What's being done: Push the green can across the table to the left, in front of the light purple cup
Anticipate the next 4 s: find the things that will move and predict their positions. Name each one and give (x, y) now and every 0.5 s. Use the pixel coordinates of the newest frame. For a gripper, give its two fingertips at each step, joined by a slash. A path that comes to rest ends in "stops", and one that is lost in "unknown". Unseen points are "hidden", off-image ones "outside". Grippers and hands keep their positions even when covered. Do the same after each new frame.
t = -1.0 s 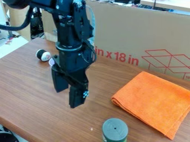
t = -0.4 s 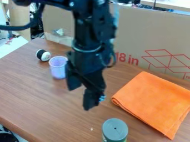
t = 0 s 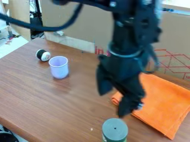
green can: (115, 139) (115, 139) (115, 139) (112, 136) (96, 125) (69, 109) (49, 101) (41, 96) (41, 96)
black robot gripper: (106, 93)/(125, 116) (153, 119)/(176, 138) (147, 140)/(176, 141) (131, 141)/(162, 141) (112, 134)/(140, 141) (80, 119)/(101, 129) (55, 110)/(75, 120) (38, 96)/(58, 106) (43, 91)/(62, 101)

